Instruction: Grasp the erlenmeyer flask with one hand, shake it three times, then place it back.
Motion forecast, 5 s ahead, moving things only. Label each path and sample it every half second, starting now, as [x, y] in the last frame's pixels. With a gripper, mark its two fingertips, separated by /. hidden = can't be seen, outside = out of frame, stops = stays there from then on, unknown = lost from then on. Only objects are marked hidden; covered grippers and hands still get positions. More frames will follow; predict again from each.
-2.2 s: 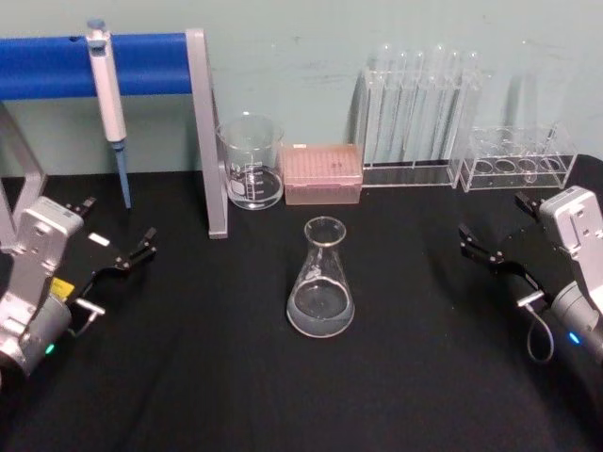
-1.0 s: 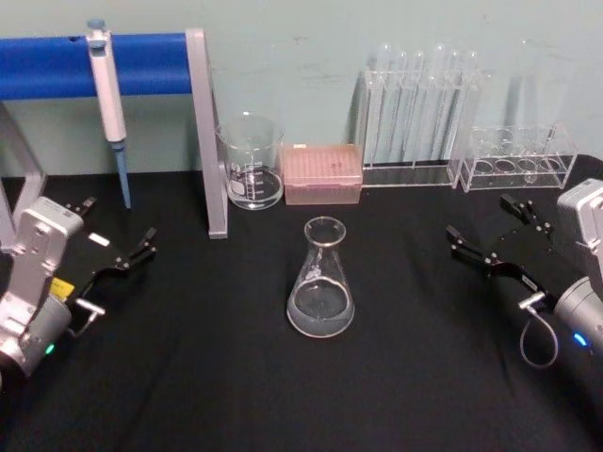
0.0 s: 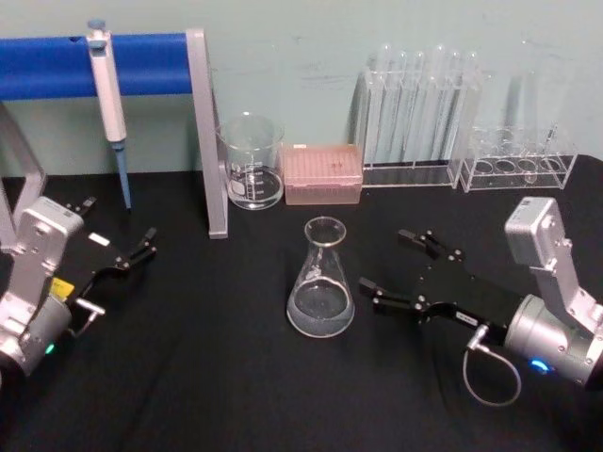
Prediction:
glass erlenmeyer flask: [321, 282] [321, 282] [321, 282] [321, 282] [321, 282] [321, 282] [321, 282] [322, 281] [326, 271] [339, 227] [350, 206]
robot's right gripper: [369, 283]/[407, 238] [336, 282]/[371, 237] [312, 274]/[348, 230] [299, 267]/[335, 226] [294, 265]/[330, 224] [291, 265]/[328, 224] [295, 260]/[323, 228] [301, 253]/[318, 234] [306, 245]/[323, 227] [321, 196]/[342, 178] [336, 167]/[358, 150]

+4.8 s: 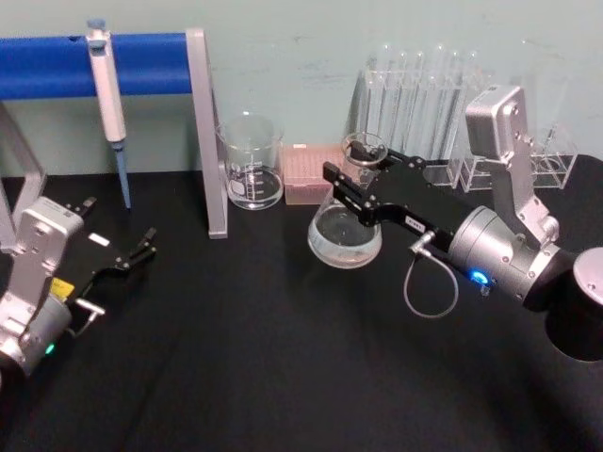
glass erlenmeyer flask: [349, 205] [353, 208] [354, 209] [348, 216] [321, 237] [287, 275] [270, 310] [279, 307] [328, 262] [376, 216] [386, 202]
robot's right gripper: [333, 170]/[355, 153] [338, 172]/[360, 155] [340, 172]/[362, 156] [335, 177]/[357, 161] [305, 199]/[326, 180] [261, 246]/[277, 220] [242, 289]/[254, 258] [244, 287]/[256, 256] [290, 211]/[309, 189] [361, 165]/[385, 152] [406, 155]/[431, 145]

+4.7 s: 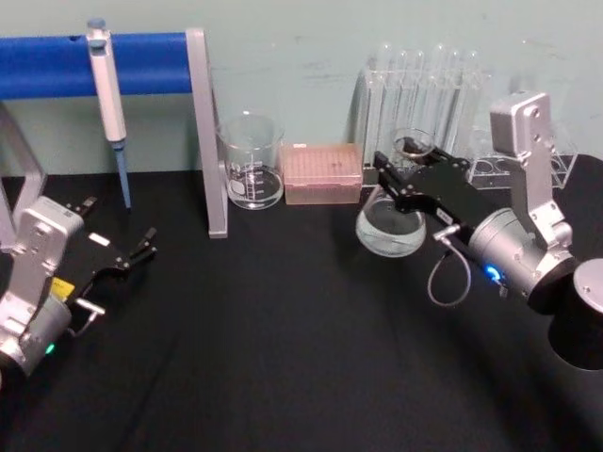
glass erlenmeyer flask: [396, 198] [380, 206] [364, 213] [349, 221] [317, 254] [299, 284] [293, 289] [300, 272] [341, 218] [384, 199] [412, 187]
robot's right gripper: [385, 159]/[409, 148] [411, 154]/[436, 145] [395, 159]/[420, 149] [332, 186]/[354, 168] [287, 226]/[303, 202] [270, 262]/[282, 233] [264, 282]/[274, 250] [275, 244]/[289, 217] [323, 183]/[344, 164] [381, 153]/[406, 142] [411, 145]/[437, 138]

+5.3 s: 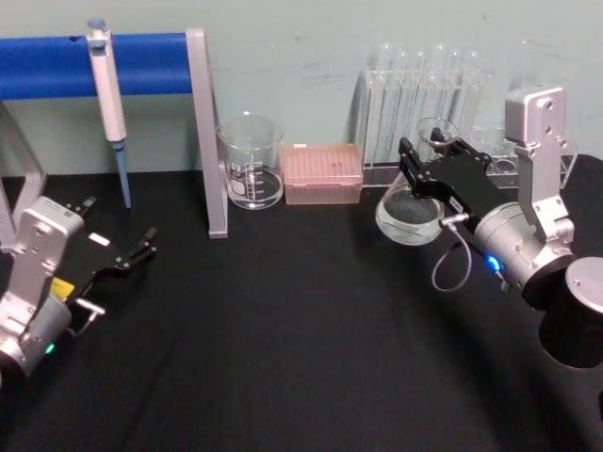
glass erlenmeyer flask: [416, 186] [382, 200] [344, 227] [334, 239] [327, 251] [326, 264] [326, 270] [327, 272] stops
robot's right gripper: [409, 147]/[435, 139] [370, 162]/[394, 149] [325, 194]/[345, 174] [311, 209]/[329, 187] [305, 220]/[323, 200] [305, 234]/[322, 214] [305, 239]/[322, 220] [307, 242]/[324, 223] [306, 245]/[323, 227] stops

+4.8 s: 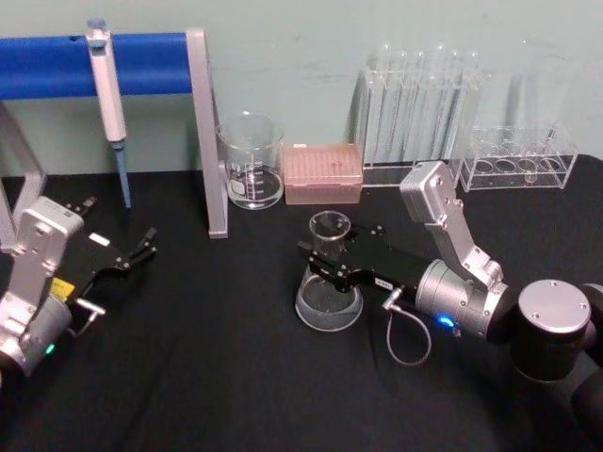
robot's right gripper: [307, 246]/[324, 228] [299, 254]/[331, 220] [297, 258]/[335, 218] [335, 276]/[371, 234] [371, 274]/[409, 232] [402, 206]/[452, 178] [401, 189]/[454, 169] [393, 222]/[443, 201] [391, 233]/[440, 213] stops

